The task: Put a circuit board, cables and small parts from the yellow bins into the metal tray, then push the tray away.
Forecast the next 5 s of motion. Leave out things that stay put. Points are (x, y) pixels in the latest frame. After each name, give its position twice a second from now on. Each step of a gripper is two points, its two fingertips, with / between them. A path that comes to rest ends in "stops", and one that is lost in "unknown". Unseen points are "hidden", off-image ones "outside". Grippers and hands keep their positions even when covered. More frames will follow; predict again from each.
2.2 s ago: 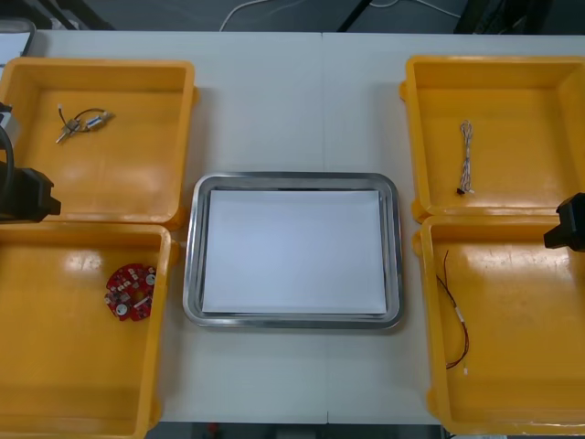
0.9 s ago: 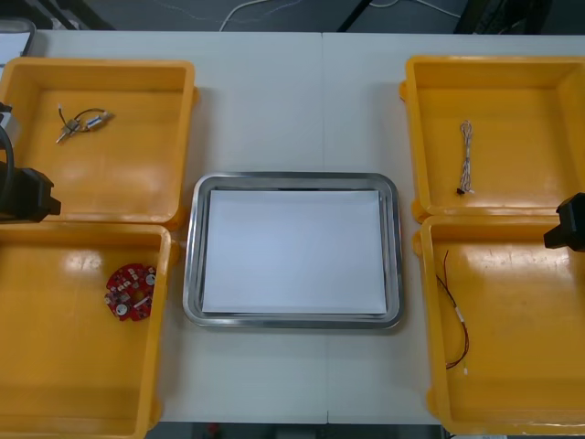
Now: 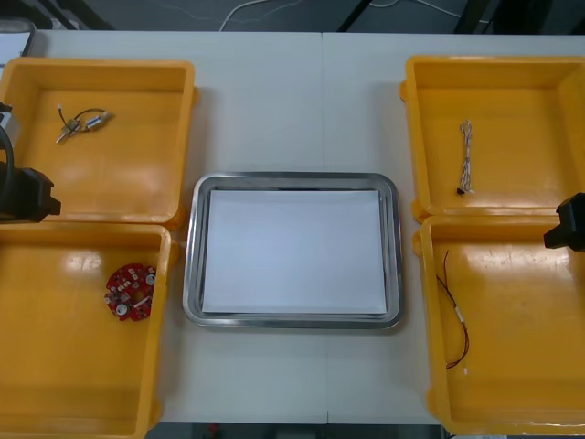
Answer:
robot's left gripper: (57, 209)/(23, 211) (57, 209)/(23, 211) (57, 209)/(23, 211) (57, 209)/(23, 211) (57, 209)/(23, 211) (56, 210)/(23, 212) (58, 226)/(23, 226) (72, 258)/(40, 257) (84, 279)/(52, 278) (109, 290)/(78, 295) (122, 302)/(91, 307)
robot's right gripper: (547, 244)/(582, 249) (547, 244)/(582, 249) (547, 244)/(582, 249) (547, 244)/(582, 249) (547, 244)/(582, 249) (540, 271)/(575, 276) (520, 299)/(554, 305) (500, 314)/(531, 320) (493, 325)/(524, 332) (479, 330)/(510, 333) (469, 339)/(500, 343)

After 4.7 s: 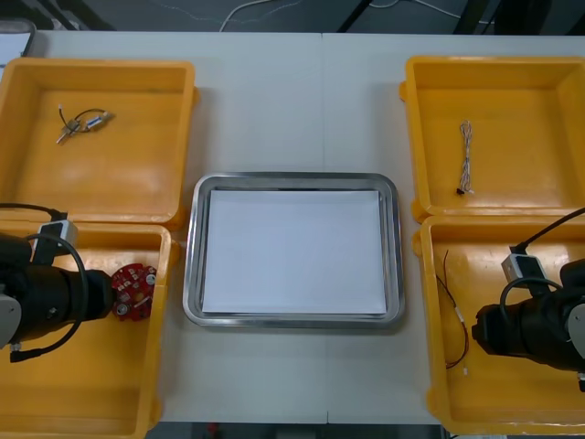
round red circuit board: (133, 292) (133, 292) (133, 292) (132, 292) (132, 293) (132, 293) (106, 298) (78, 313) (69, 319) stops
red and black wire harness: (455, 316) (455, 316) (455, 317) (456, 314) (460, 307) (461, 305) (461, 305) (461, 305) (465, 305) (477, 305) (509, 305)
robot's left gripper: (113, 296)/(82, 302) (127, 305)/(96, 310) (134, 307)/(104, 313) (137, 308)/(107, 314) (131, 310)/(111, 314) (125, 311)/(116, 313) (96, 315)/(86, 317) (64, 331)/(54, 332) (56, 337)/(47, 338) (57, 339)/(26, 340) (44, 337)/(9, 337)
robot's right gripper: (474, 334)/(505, 337) (469, 343)/(500, 347) (466, 344)/(496, 348) (474, 345)/(476, 346) (471, 330)/(471, 331) (478, 329)/(495, 331) (466, 325)/(496, 330) (457, 320)/(485, 325) (473, 323)/(473, 323) (487, 322)/(487, 322) (521, 321)/(522, 321)

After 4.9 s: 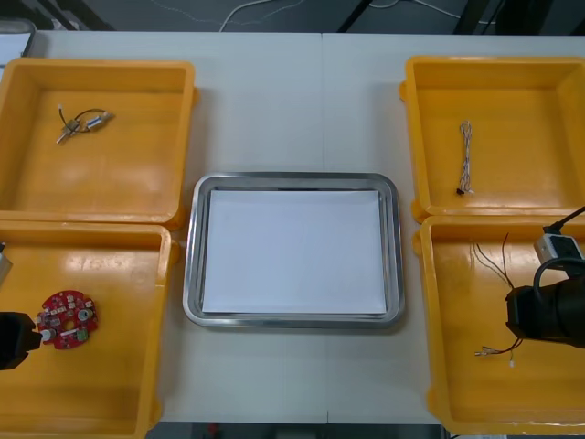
round red circuit board: (68, 319) (68, 319) (68, 319) (67, 319) (66, 319) (66, 319) (66, 317) (66, 314) (59, 308) (27, 294) (6, 287)
red and black wire harness: (507, 305) (518, 305) (518, 307) (517, 309) (517, 309) (517, 309) (517, 309) (517, 309) (518, 309) (522, 303) (562, 299)
robot's left gripper: (37, 341)/(1, 342) (92, 323)/(61, 330) (95, 315)/(64, 323) (89, 331)/(58, 338) (91, 333)/(63, 339) (96, 337)/(74, 342) (93, 339)/(77, 342) (85, 340)/(81, 341) (76, 332)/(72, 333) (44, 324)/(38, 325) (22, 320)/(17, 321)
robot's right gripper: (518, 321)/(519, 321) (530, 322)/(531, 322) (515, 325)/(548, 331) (517, 321)/(549, 323) (528, 324)/(557, 317) (526, 319)/(553, 311) (519, 319)/(545, 311) (513, 321)/(538, 313) (526, 317)/(527, 317) (529, 309)/(529, 309) (576, 311)/(577, 311)

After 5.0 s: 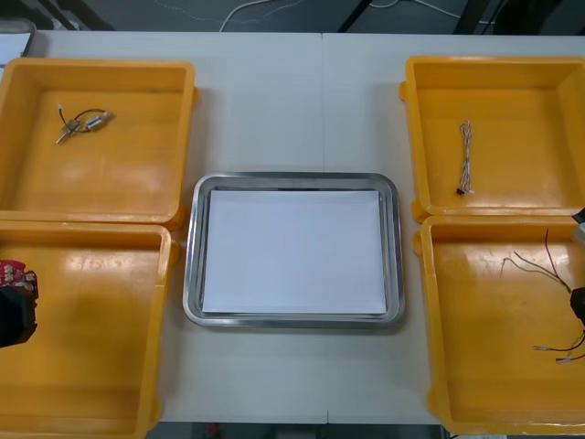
round red circuit board: (6, 287) (21, 270) (36, 253) (59, 239) (95, 234) (123, 234) (171, 242) hidden hidden hidden hidden
red and black wire harness: (562, 299) (552, 286) (541, 274) (532, 268) stops
robot's left gripper: (22, 320)/(17, 321) (24, 318)/(18, 319) (41, 284)/(36, 284) (77, 273)/(72, 274) (114, 267)/(109, 269) (141, 270)/(135, 271) (180, 274)/(174, 274) (232, 272)/(227, 272) (248, 281)/(244, 281) (254, 294)/(249, 294) (259, 293)/(252, 293)
robot's right gripper: (576, 311)/(577, 311) (583, 287)/outside (557, 278)/(558, 278) (533, 284)/(534, 284) (539, 282)/(539, 282) stops

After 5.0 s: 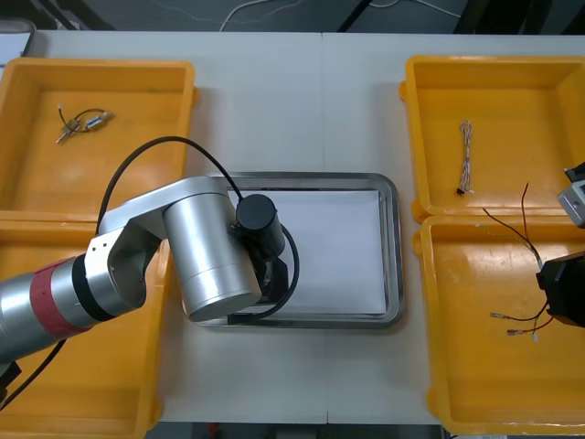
red and black wire harness: (533, 267) (533, 268) (532, 268) (508, 271) (447, 276) (387, 282) (373, 273) (347, 277) (332, 279) stops
robot's left gripper: (259, 293)/(252, 293) (270, 292)/(240, 295) (223, 242)/(188, 250) (139, 176)/(105, 178) (86, 171)/(52, 174) (77, 160)/(47, 156) (57, 150)/(27, 142) (58, 142)/(31, 134) (76, 138)/(51, 130) (85, 145)/(61, 140) (79, 149)/(57, 140)
robot's right gripper: (541, 281)/(541, 281) (541, 281)/(541, 281) (541, 281)/(541, 281) (521, 290)/(522, 289) (452, 287)/(452, 287) (398, 290)/(398, 289) (385, 275)/(385, 275) (347, 279)/(347, 278) (338, 290)/(337, 276) (345, 300)/(343, 269) (371, 263)/(377, 231)

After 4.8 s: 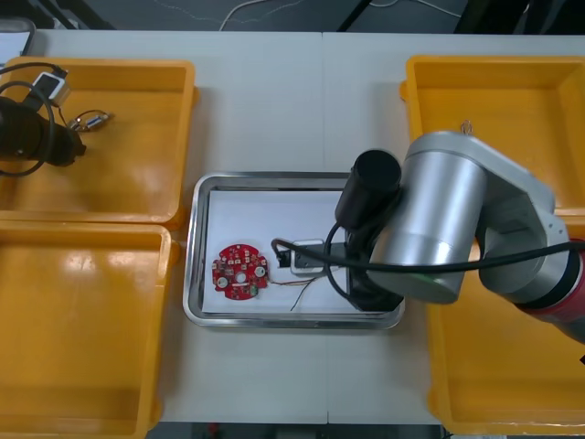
small wired metal connectors: (82, 123) (82, 123) (82, 123) (82, 123) (82, 123) (82, 123) (82, 125) (86, 136) (89, 155) (87, 165) (87, 166)
robot's left gripper: (83, 149)/(60, 140) (74, 140)/(52, 130) (62, 136)/(40, 125) (56, 139)/(33, 129) (67, 141)/(45, 132) (73, 143)/(55, 137) (71, 141)/(70, 140) (82, 151)/(80, 151) (72, 182)/(71, 181) (58, 198)/(51, 193) (63, 204)/(40, 191)
robot's right gripper: (360, 290)/(359, 257) (383, 224)/(400, 196) (432, 175)/(464, 163) (484, 163)/(520, 162) (507, 169)/(542, 174) (502, 138)/(534, 144) (477, 140)/(506, 148) (457, 152)/(484, 160) (450, 159)/(476, 167) (449, 155)/(474, 162) (459, 158)/(461, 158)

